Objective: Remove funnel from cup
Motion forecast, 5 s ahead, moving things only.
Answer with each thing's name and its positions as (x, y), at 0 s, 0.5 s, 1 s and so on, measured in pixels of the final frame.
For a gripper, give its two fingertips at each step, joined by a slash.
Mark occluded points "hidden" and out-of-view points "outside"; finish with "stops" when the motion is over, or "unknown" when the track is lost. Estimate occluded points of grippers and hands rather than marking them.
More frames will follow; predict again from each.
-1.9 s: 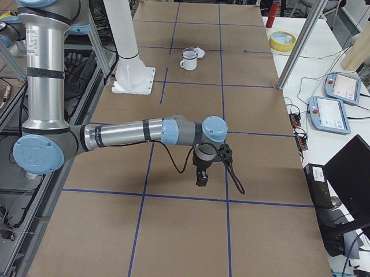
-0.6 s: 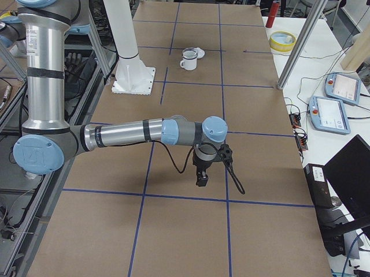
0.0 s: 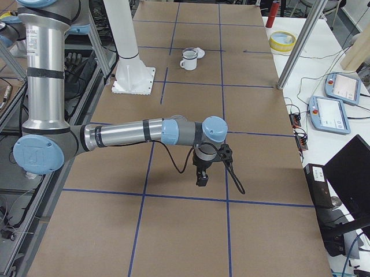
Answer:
clear glass funnel: (190, 54) (190, 54) (190, 54) (190, 54) (190, 54) (190, 54) (190, 54) (191, 48) (194, 36) (207, 37) (220, 38)
robot's left gripper: outside/(216, 4) (208, 17)/(210, 21) (199, 32)/(200, 37) (194, 42)/(196, 48) (191, 52)/(192, 59) (190, 56)/(191, 63) (191, 59)/(192, 61) (190, 54)/(190, 54) (195, 40)/(196, 41) (213, 35)/(213, 35) (230, 34)/(231, 34)

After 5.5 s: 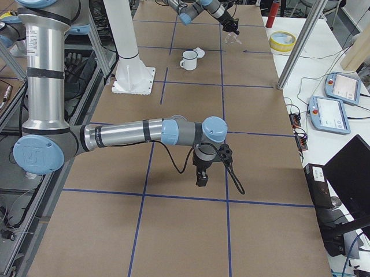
clear glass funnel: (232, 39) (232, 45) (232, 51) (233, 53) (233, 54) (233, 56) stops
robot's left gripper: (237, 36)/(237, 36) (233, 46)/(234, 46) (235, 49)/(236, 48) (237, 50)/(238, 50) (237, 51)/(238, 50) (236, 52)/(237, 52) (230, 57)/(235, 54) (229, 55)/(237, 51) (224, 43)/(231, 40) (215, 38)/(220, 39) (209, 39)/(212, 44)

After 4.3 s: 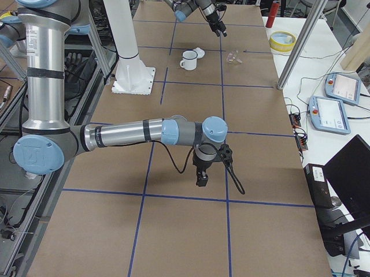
robot's left gripper: (219, 39)/(225, 38) (211, 38)/(215, 42) (203, 45)/(205, 50) (198, 48)/(199, 54) (198, 48)/(199, 54) (199, 49)/(200, 54) (199, 50)/(200, 53) (199, 50)/(200, 52) (199, 47)/(199, 48) (198, 46)/(200, 51) (199, 47)/(200, 52)

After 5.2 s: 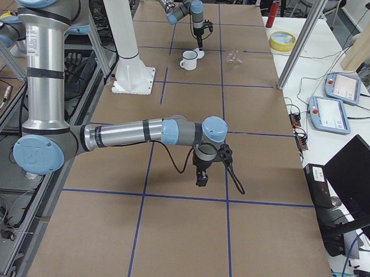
white lid with knob: (198, 53) (198, 53) (198, 53) (198, 53) (198, 53) (198, 53) (198, 53) (198, 53) (198, 53) (198, 50) (199, 46)

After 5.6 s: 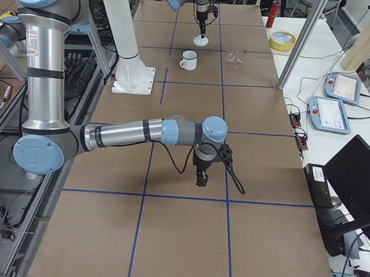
white lid with knob: (201, 40) (196, 44) (192, 48) (190, 51) stops
robot's left gripper: (201, 37)/(202, 40) (196, 41)/(197, 43) (191, 46)/(192, 49) (190, 48)/(191, 50) (190, 48)/(191, 50) (190, 47)/(192, 51) (190, 44)/(193, 51) (194, 41)/(196, 47) (212, 24)/(213, 30) (220, 6)/(219, 12) outside/(217, 0)

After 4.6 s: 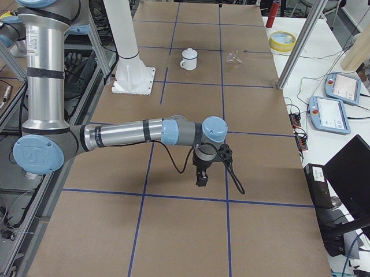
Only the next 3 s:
robot's left gripper: (221, 3)/(219, 9) outside outside/(209, 0) stops

